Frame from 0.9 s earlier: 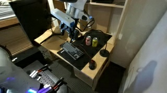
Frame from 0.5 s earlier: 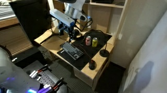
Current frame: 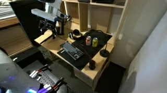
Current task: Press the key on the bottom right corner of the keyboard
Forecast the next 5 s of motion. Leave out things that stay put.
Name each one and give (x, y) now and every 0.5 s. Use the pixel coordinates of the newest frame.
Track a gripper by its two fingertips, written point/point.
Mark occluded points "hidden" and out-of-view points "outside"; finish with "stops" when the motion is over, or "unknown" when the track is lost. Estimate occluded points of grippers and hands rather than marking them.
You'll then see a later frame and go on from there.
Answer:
gripper: (54, 39)/(44, 35) (53, 40)/(42, 36) (48, 37)/(39, 35) (49, 41)/(40, 38) (51, 45)/(45, 42) (53, 45)/(47, 42) (55, 45)/(49, 42) (57, 45)/(52, 42) (59, 44)/(55, 41) stops

